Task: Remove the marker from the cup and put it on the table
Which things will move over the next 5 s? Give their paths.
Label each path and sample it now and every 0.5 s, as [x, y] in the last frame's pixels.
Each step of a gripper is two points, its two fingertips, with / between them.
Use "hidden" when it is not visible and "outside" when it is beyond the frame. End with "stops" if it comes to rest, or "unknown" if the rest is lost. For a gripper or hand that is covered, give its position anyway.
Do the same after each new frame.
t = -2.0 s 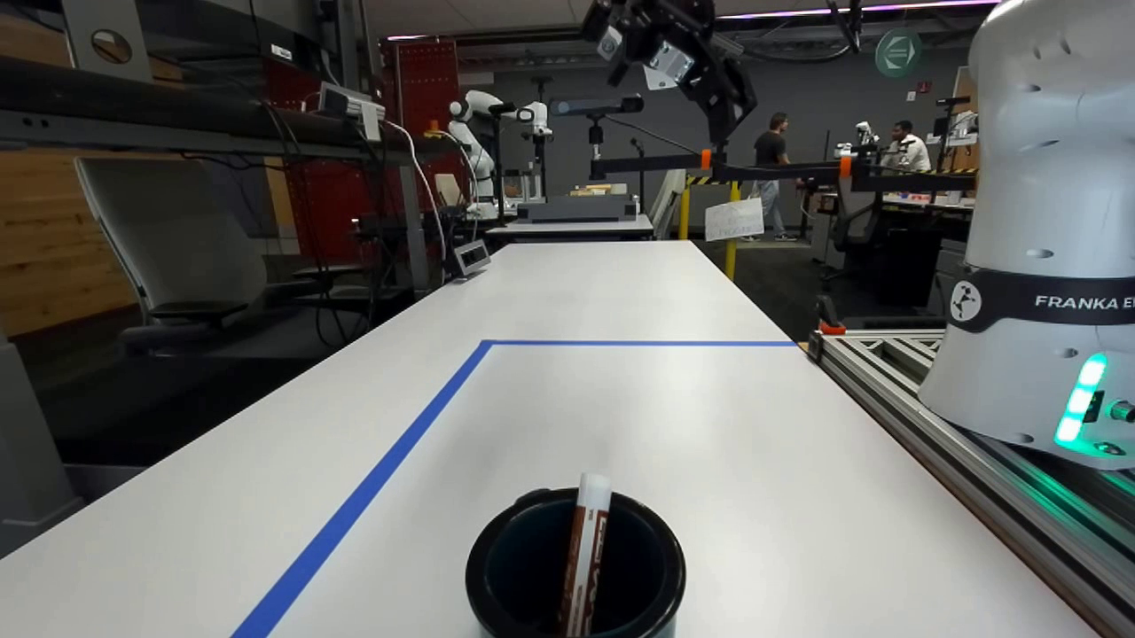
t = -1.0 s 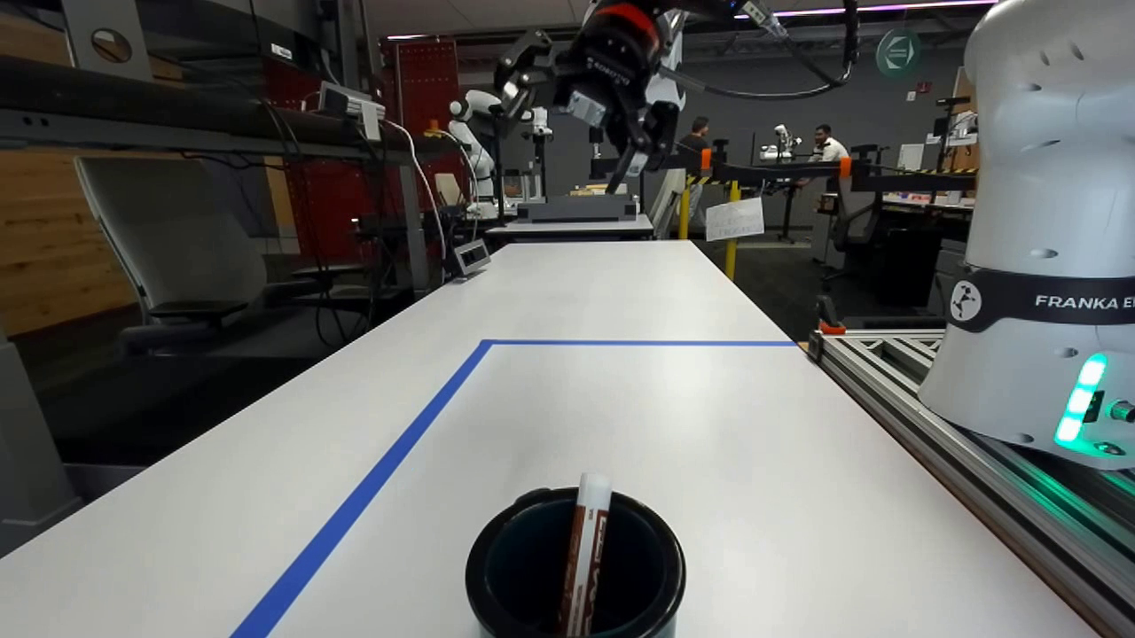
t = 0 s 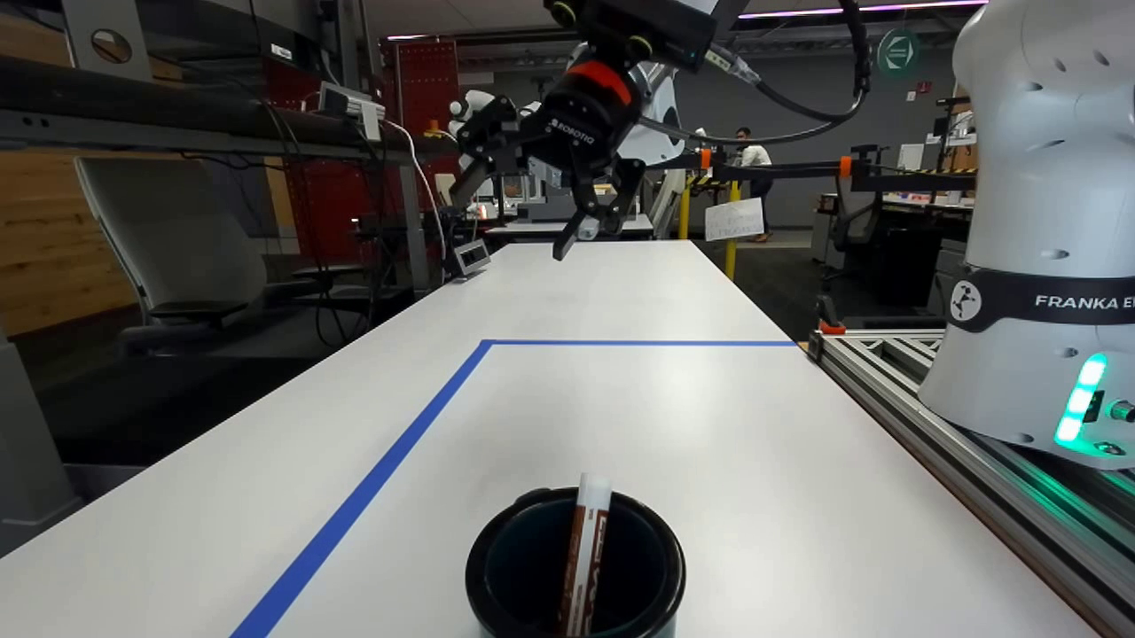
gripper: [556, 255]/[461, 206] [557, 257]/[461, 208] [558, 267]/[462, 218] [576, 310]/[473, 265] [598, 349]/[490, 310] [613, 370]/[500, 335] [625, 374]/[505, 345] [668, 408]/[532, 390] [704, 442]/[560, 429] [727, 454]/[572, 445] [708, 453]/[570, 443]

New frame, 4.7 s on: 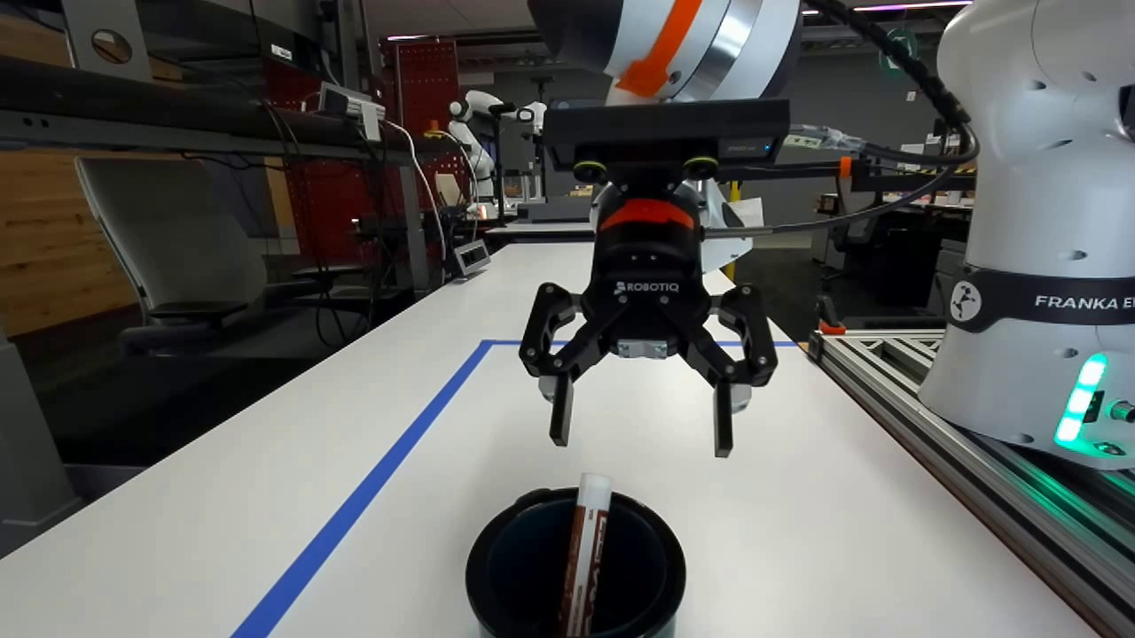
brown and white marker: [582, 574] [582, 574] [582, 574] [582, 574] [581, 575] [574, 579] [562, 578] [535, 528] [478, 400] [466, 335] [499, 356]
dark teal cup: [575, 585] [575, 585] [575, 585] [575, 585] [574, 585] [565, 588] [553, 590] [549, 591] [534, 593] stops
gripper: [723, 452]/[570, 443] [702, 455]/[573, 445] [684, 456]/[568, 445] [673, 475]/[559, 461] [649, 492]/[556, 480] [621, 495]/[568, 488] [608, 493]/[574, 488] [599, 459]/[564, 453] [539, 335]/[508, 326] [509, 255]/[488, 247] [554, 325]/[535, 318]

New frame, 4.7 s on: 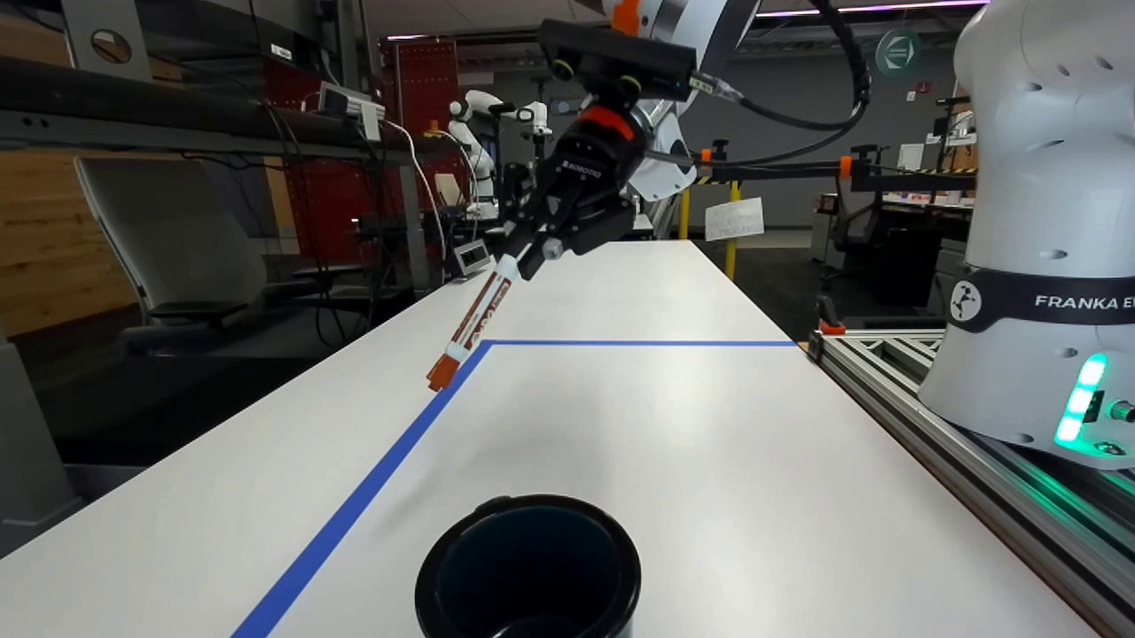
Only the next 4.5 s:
brown and white marker: [474, 324] [521, 384] [569, 443] [581, 456] [574, 464] [514, 459] [460, 444] [407, 428] [358, 413] [318, 401]
gripper: [524, 275]/[505, 267] [578, 361]/[558, 354] [604, 392]/[584, 387] [620, 410]/[601, 405] [638, 424]/[600, 414] [660, 417]/[575, 398] [651, 396]/[566, 383] [645, 364]/[573, 366] [624, 340]/[557, 341] [624, 340]/[557, 341]

